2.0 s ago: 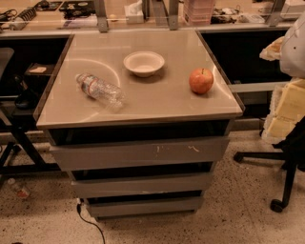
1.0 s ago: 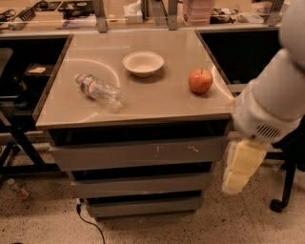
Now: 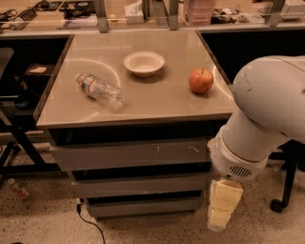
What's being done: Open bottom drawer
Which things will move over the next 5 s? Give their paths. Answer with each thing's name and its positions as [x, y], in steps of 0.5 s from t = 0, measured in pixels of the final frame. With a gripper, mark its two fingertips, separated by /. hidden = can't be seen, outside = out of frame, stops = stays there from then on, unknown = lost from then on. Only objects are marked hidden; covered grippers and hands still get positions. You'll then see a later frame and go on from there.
robot gripper with yellow fingers: [215, 228]/[209, 144] [190, 225]/[193, 155] [176, 225]/[183, 163] [168, 227]/[176, 170] [159, 235]/[168, 185] [157, 241]/[166, 193] [156, 242]/[166, 196] [156, 239]/[167, 195] [160, 236]/[170, 195] [161, 234]/[172, 195] [163, 232]/[173, 194]

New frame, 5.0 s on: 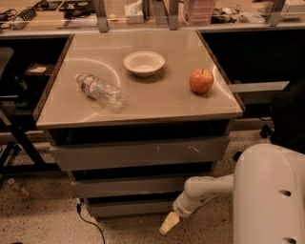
gray drawer: [144, 193] [144, 193] [144, 193] [144, 193] [144, 193] [144, 193] [144, 193] [145, 195] [145, 198] [145, 204] [145, 213]
robot gripper with yellow fingers: [163, 232]/[173, 194] [164, 230]/[175, 194] [162, 226]/[174, 193] [160, 224]/[173, 192] [159, 223]/[173, 192] [159, 224]/[171, 193] [160, 226]/[171, 194] [161, 227]/[172, 195] [163, 229]/[173, 196] [169, 236]/[181, 203] [173, 242]/[185, 210]

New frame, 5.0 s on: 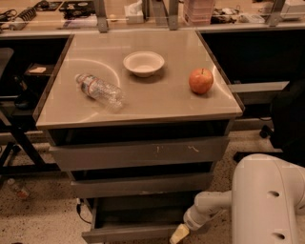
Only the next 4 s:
gray drawer: [145, 213] [146, 215] [146, 215] [146, 216] [146, 219] stops
robot gripper with yellow fingers: [173, 242]/[185, 210] [173, 242]/[185, 210] [173, 242]/[184, 211] [177, 242]/[188, 214] [182, 242]/[192, 217] [183, 242]/[193, 218] [180, 242]/[191, 216] [176, 242]/[187, 216] [177, 242]/[185, 217]

